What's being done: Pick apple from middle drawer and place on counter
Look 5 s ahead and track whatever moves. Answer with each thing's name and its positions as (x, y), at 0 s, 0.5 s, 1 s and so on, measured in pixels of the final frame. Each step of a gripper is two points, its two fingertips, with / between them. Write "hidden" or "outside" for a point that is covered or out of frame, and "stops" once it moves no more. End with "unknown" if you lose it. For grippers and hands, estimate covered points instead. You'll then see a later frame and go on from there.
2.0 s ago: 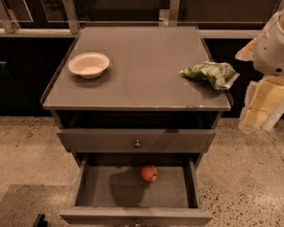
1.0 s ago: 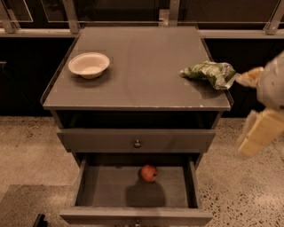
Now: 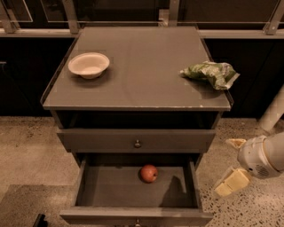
robot gripper: (215, 194)/(226, 141) (210, 204)/(230, 159) (206, 210)/(227, 169) (202, 211)/(223, 172) (190, 210)/(211, 174) (181, 209)/(200, 175) (181, 210)/(201, 177) (169, 208)/(187, 174) (157, 205)/(174, 171) (157, 206)/(175, 172) (155, 203)/(172, 169)

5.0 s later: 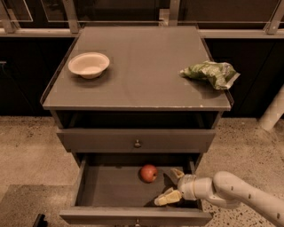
robot gripper: (155, 203)/(172, 169) (152, 195)/(167, 161) (149, 189)/(163, 156) (145, 191)/(161, 158) (142, 192)/(160, 160) (138, 190)/(157, 159) (137, 190)/(156, 159) (137, 182)/(150, 163) (138, 179)/(149, 164) (139, 179)/(150, 165) (142, 184)/(153, 168)

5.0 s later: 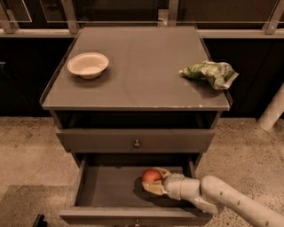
red apple: (151, 178) (154, 181) (151, 181) (144, 182) (134, 182) (129, 179) (129, 174) (127, 140) (125, 112) (124, 86) (123, 61)
robot gripper: (142, 184)/(153, 168) (144, 187)/(155, 170) (141, 186)/(152, 170) (132, 189)/(146, 170) (121, 191)/(137, 168) (114, 189)/(132, 162) (114, 184)/(131, 157) (113, 154)/(126, 124) (112, 126)/(124, 96) (111, 100)/(124, 71) (110, 74)/(123, 46)

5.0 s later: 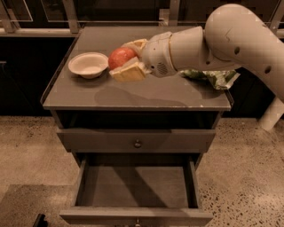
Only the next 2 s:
red apple: (123, 61) (125, 63) (130, 69) (133, 75) (132, 76)
robot gripper: (110, 74)/(123, 46) (112, 73)/(126, 48) (117, 77)/(132, 55) (120, 84)/(135, 62) (118, 85)/(133, 63)

